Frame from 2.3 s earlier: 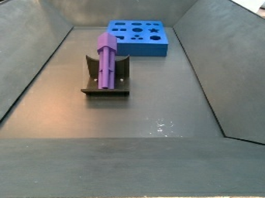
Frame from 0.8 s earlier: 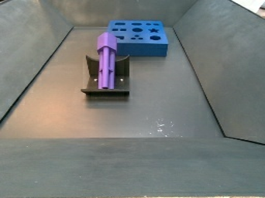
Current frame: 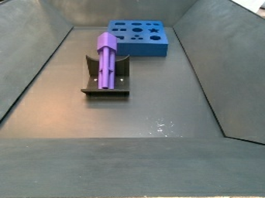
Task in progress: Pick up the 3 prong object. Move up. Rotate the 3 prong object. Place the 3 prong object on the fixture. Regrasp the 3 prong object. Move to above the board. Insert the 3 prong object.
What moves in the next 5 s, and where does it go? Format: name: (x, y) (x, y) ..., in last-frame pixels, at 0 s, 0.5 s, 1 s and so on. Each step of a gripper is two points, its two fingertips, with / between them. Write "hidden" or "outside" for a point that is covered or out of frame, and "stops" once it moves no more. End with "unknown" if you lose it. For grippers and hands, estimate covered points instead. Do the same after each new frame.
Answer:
purple three-prong object: (106, 59) (106, 59) (106, 59) (106, 59) (106, 59) (106, 59) (106, 59) (106, 59) (106, 59) (102, 48) (97, 37)
gripper: outside outside outside outside outside outside (99, 14)/(132, 12) (97, 36)/(128, 34) (96, 52)/(125, 50) (103, 56)/(116, 55) (95, 41)/(110, 41)

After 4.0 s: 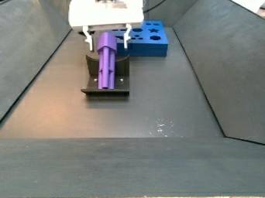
purple three-prong object: (106, 59) (102, 48) (97, 37) (91, 24) (83, 6) (78, 2) hidden hidden hidden hidden hidden
gripper: (96, 52)/(125, 50) (103, 56)/(116, 55) (95, 41)/(110, 41) (86, 22)/(102, 22) outside outside outside outside outside outside outside

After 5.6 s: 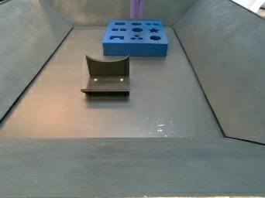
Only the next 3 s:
purple three-prong object: (137, 2) (139, 8) (137, 14) (137, 16) (138, 17) (139, 22) (139, 26)
gripper: outside outside outside/(144, 2) (137, 4)/(144, 7) (138, 5)/(144, 7) (139, 14)/(145, 18) (140, 20)/(145, 23)

